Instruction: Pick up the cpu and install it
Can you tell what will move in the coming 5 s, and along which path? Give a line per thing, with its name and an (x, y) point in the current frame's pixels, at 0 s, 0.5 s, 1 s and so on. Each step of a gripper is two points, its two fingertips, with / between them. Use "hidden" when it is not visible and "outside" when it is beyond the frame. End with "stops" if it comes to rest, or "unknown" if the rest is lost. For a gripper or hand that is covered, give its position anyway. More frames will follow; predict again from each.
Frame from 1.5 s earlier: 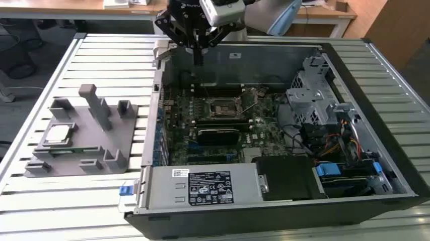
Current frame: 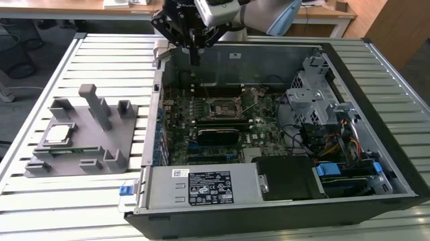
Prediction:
gripper: (195, 67)/(195, 67) (193, 67)/(192, 67) (190, 67)/(190, 67) (188, 67)/(188, 67) (185, 67)/(185, 67) (183, 67)/(183, 67) (181, 67)/(180, 67) (179, 68)/(178, 68) (176, 68)/(176, 68) (174, 68)/(174, 68) (172, 68)/(172, 68)

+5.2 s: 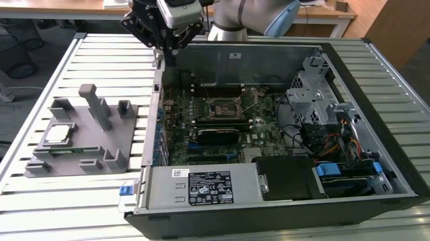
gripper: (171, 68)/(171, 68) (169, 68)/(168, 68) (165, 68)/(165, 68) (162, 69)/(162, 69) (159, 69)/(159, 69) (157, 69)/(156, 69) (154, 69)/(153, 69) (151, 70)/(150, 70) (148, 70)/(148, 70) (145, 70)/(145, 70) (142, 71)/(142, 71)

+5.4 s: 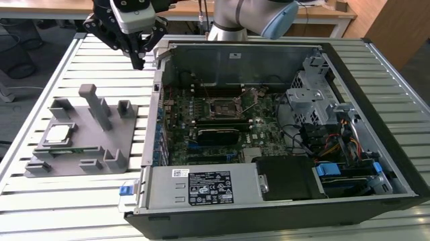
gripper: (140, 71)/(139, 71) (136, 71)/(136, 71) (133, 72)/(133, 72) (130, 72)/(130, 72) (127, 72)/(126, 72) (123, 73)/(123, 73) (120, 73)/(119, 73) (116, 73)/(116, 73) (112, 74)/(112, 74) (107, 74)/(107, 74) (103, 75)/(103, 75)

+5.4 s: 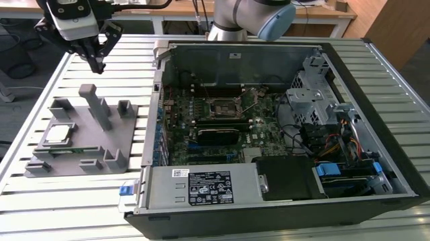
gripper: (100, 75)/(99, 75) (96, 76)/(96, 76) (91, 76)/(91, 76) (87, 77)/(87, 77) (82, 78)/(82, 78) (75, 79)/(75, 79) (71, 79)/(71, 79) (66, 80)/(66, 80) (62, 80)/(62, 80) (60, 81)/(60, 81) (57, 82)/(57, 82)

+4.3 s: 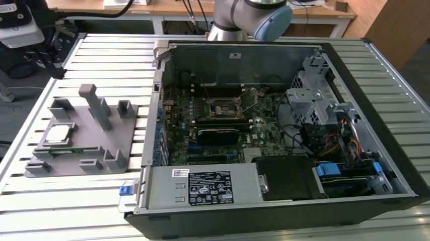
gripper: (61, 81)/(61, 81) (58, 81)/(58, 81) (56, 82)/(56, 82) (54, 83)/(54, 83) (51, 84)/(50, 84) (47, 84)/(47, 84) (44, 84)/(44, 84) (41, 85)/(41, 85) (38, 85)/(38, 85) (35, 85)/(35, 85) (30, 85)/(30, 85)

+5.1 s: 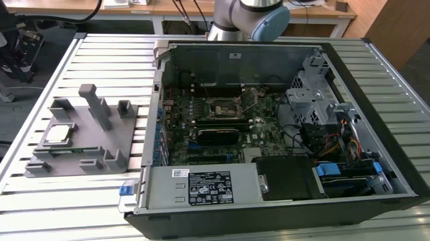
gripper: (29, 85)/(29, 85) (25, 85)/(25, 85) (23, 86)/(22, 86) (21, 86)/(21, 86) (20, 86)/(20, 86) (20, 86)/(20, 86) (19, 86)/(19, 86) (19, 86)/(18, 87) (20, 88)/(19, 88) (20, 90)/(19, 90) (26, 92)/(15, 92)

